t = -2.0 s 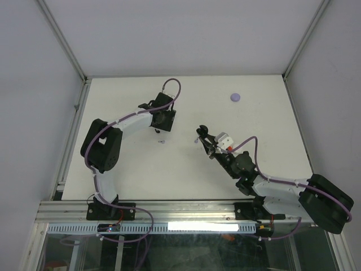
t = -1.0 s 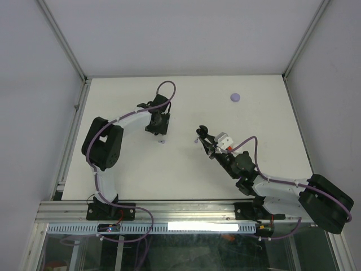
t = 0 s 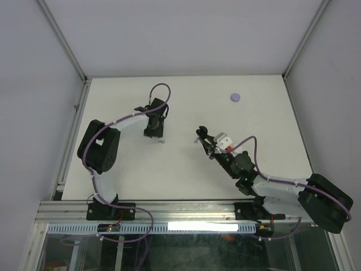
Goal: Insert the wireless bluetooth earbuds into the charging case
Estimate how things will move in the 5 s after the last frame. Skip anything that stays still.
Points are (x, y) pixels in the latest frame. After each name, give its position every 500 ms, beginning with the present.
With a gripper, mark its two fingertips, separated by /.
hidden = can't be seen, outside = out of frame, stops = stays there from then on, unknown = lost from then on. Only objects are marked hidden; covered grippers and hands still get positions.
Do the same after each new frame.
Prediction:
black charging case: (201, 132) (201, 132) (201, 132) (201, 132) (201, 133) (201, 133) (201, 133) (200, 133) (199, 134) (196, 129) (193, 126)
robot's left gripper: (151, 136)/(158, 137) (147, 130)/(157, 128) (147, 132)/(157, 131) (149, 133)/(160, 133) (147, 136)/(157, 136) (148, 136)/(156, 136) (152, 134)/(157, 134) (153, 135)/(157, 135) (153, 134)/(155, 135) (168, 118)/(170, 118) (180, 117)/(183, 118)
robot's right gripper: (200, 137)/(203, 134) (200, 137)/(203, 135) (200, 137)/(203, 135) (200, 137)/(203, 135) (200, 137)/(203, 135) (199, 138)/(202, 135) (199, 138)/(202, 135) (199, 138)/(202, 136) (198, 140)/(201, 137) (195, 134)/(198, 132) (190, 129)/(193, 127)

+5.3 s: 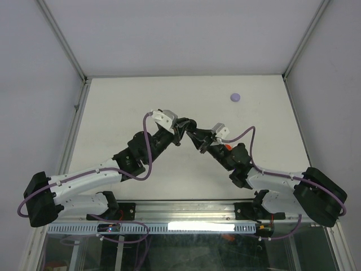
robot's left gripper: (187, 119)/(189, 120) (191, 122)/(193, 124) (191, 123)/(194, 124) (191, 124)/(193, 126) (192, 124)/(194, 126) (192, 125)/(194, 127) (192, 126)/(195, 127) (195, 125)/(200, 127) (196, 127)/(203, 128) (196, 127)/(204, 129) (192, 120)/(200, 122)

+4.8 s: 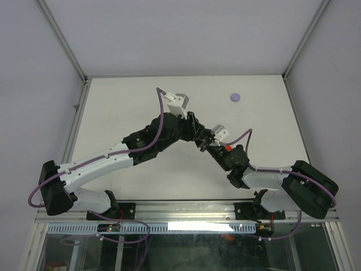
black charging case: (194, 122) (194, 123) (192, 129) (190, 134) (194, 135) (203, 141) (215, 151) (218, 156) stops
robot's left gripper: (196, 124)/(203, 126) (180, 114)/(190, 116) (181, 121)/(191, 125) (189, 128)/(196, 132) (182, 125)/(191, 130) (141, 117)/(162, 119) (125, 121)/(147, 121) (122, 121)/(144, 120) stops
robot's right gripper: (190, 128)/(193, 126) (191, 129)/(193, 127) (188, 136)/(190, 133) (186, 138)/(187, 135) (188, 140)/(190, 137) (206, 146)/(209, 146) (217, 157)/(219, 157) (218, 157)/(227, 158) (224, 121)/(237, 123) (232, 104)/(245, 105) (230, 99)/(241, 97)

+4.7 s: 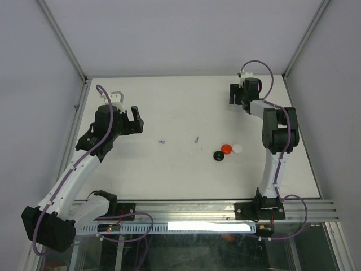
purple charging case: hidden hidden hidden hidden hidden (174, 140) (174, 139) (172, 136) (169, 126) (169, 120) (171, 121)
robot's left gripper: (122, 123)/(142, 122) (123, 123)/(143, 122) (127, 123)/(145, 122) (145, 128)/(158, 128) (164, 132)/(172, 133) (170, 133)/(175, 134) (172, 138)/(174, 138) (169, 135)/(171, 136) (165, 124)/(166, 124) (166, 120)/(167, 121) (169, 121)/(169, 123)
robot's right gripper: (231, 98)/(244, 97) (231, 98)/(240, 96) (226, 105)/(233, 103) (194, 121)/(198, 112) (176, 143)/(175, 132) (174, 145)/(171, 134) (174, 145)/(172, 133) (177, 141)/(177, 125) (177, 133)/(183, 122) (173, 126)/(177, 116) (172, 124)/(174, 119)

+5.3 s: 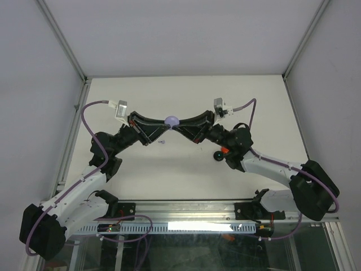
purple charging case: (172, 123) (173, 127) (174, 131) (173, 133) (172, 133) (174, 132) (174, 133) (174, 135) stops
robot's left gripper: (169, 123)/(170, 124) (169, 124)/(173, 132) (173, 130)/(175, 135) (173, 132)/(173, 135) (173, 131)/(174, 133) (174, 130)/(175, 133) (174, 132)/(175, 135) (173, 131)/(175, 139) stops
robot's right gripper: (173, 124)/(174, 123) (176, 129)/(177, 126) (175, 134)/(175, 131) (176, 140)/(176, 132) (175, 141)/(175, 133) (172, 139)/(172, 133) (172, 139)/(172, 135) (172, 140)/(172, 136) stops

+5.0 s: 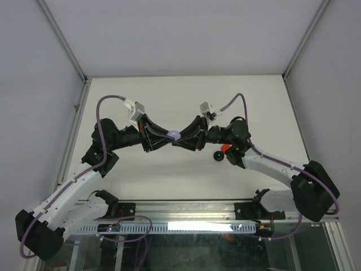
purple charging case: (174, 136) (173, 137) (173, 138) (176, 137) (186, 138) (194, 138) stops
robot's left gripper: (173, 134)/(174, 138) (172, 131)/(175, 139) (168, 125)/(174, 132) (166, 123)/(174, 129) (160, 124)/(171, 127) (161, 133)/(174, 134) (160, 140)/(172, 141) (161, 144)/(171, 145) (160, 139)/(167, 140) (161, 142)/(167, 142) (161, 143)/(167, 144)
robot's right gripper: (172, 142)/(172, 138) (172, 142)/(171, 138) (172, 143)/(172, 139) (173, 145)/(174, 141) (184, 145)/(186, 141) (193, 143)/(195, 140) stops

